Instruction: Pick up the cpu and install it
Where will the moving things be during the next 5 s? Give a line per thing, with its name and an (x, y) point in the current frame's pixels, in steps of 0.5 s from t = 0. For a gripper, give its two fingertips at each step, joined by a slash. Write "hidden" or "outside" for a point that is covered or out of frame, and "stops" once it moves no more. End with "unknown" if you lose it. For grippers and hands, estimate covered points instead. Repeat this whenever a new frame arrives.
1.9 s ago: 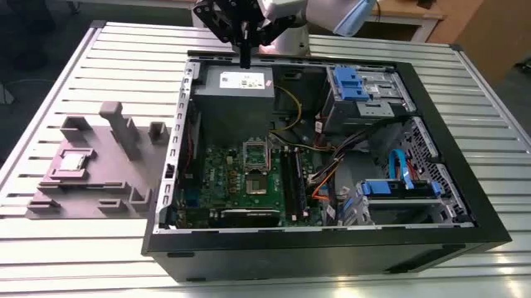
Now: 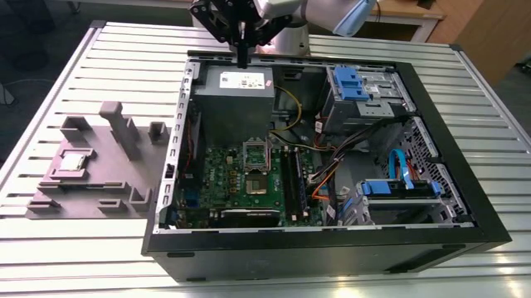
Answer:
gripper: (244, 68)/(244, 68) (241, 68)/(241, 68) (240, 68)/(240, 68) (239, 68)/(239, 68) (238, 68)/(238, 68) (238, 68)/(237, 68) (238, 68)/(237, 68) (237, 68)/(237, 68) (234, 68)/(234, 68) (229, 68)/(229, 68) (224, 68)/(224, 68)

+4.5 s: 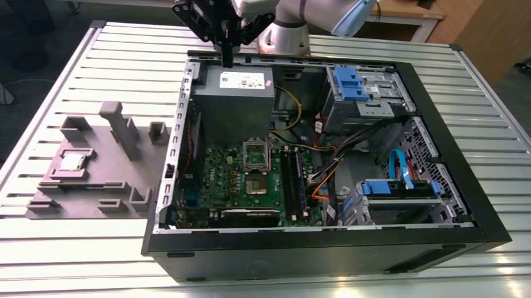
gripper: (229, 68)/(229, 68) (224, 68)/(224, 68) (221, 68)/(221, 68) (221, 68)/(220, 67) (220, 68)/(220, 67) (218, 67)/(218, 67) (214, 67)/(214, 67) (211, 67)/(211, 67) (208, 67)/(208, 67) stops

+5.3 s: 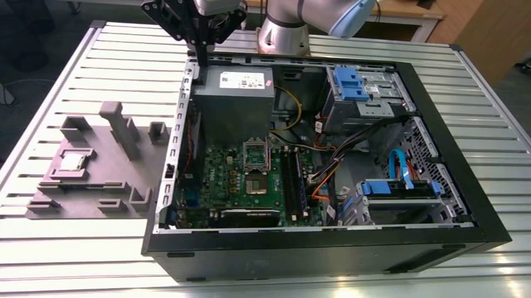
gripper: (206, 67)/(206, 67) (204, 67)/(204, 67) (202, 67)/(202, 67) (199, 67)/(199, 67) (196, 67)/(196, 67) (195, 67)/(194, 67) stops

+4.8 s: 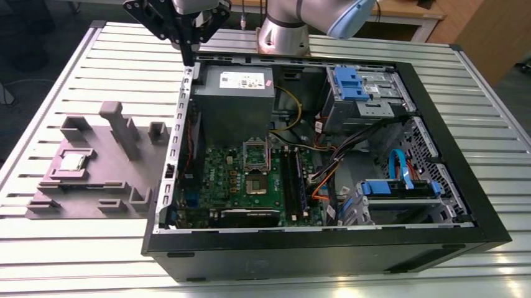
gripper: (192, 67)/(191, 67) (188, 67)/(188, 67) (183, 67)/(182, 67) (174, 67)/(174, 67) (165, 67)/(164, 67) (155, 67)/(155, 67) (147, 67)/(147, 67) (141, 67)/(141, 67) (133, 67)/(133, 67) (132, 67)/(132, 67) (127, 67)/(127, 67)

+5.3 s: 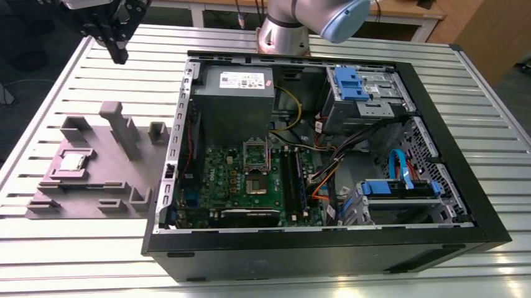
gripper: (123, 67)/(123, 67) (116, 67)/(116, 67) (108, 66)/(108, 66) (101, 66)/(101, 66) (94, 66)/(94, 66) (89, 67)/(89, 67) (84, 68)/(83, 68) (80, 68)/(80, 68) stops

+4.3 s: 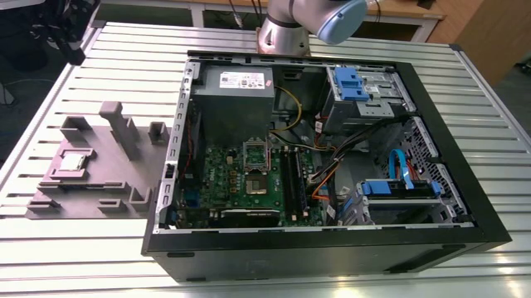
gripper: (80, 69)/(80, 69) (78, 71)/(78, 71) (78, 73)/(78, 73) (78, 75)/(78, 75) (78, 76)/(78, 76) (78, 76)/(78, 76) (79, 78)/(79, 78) (80, 82)/(80, 82) stops

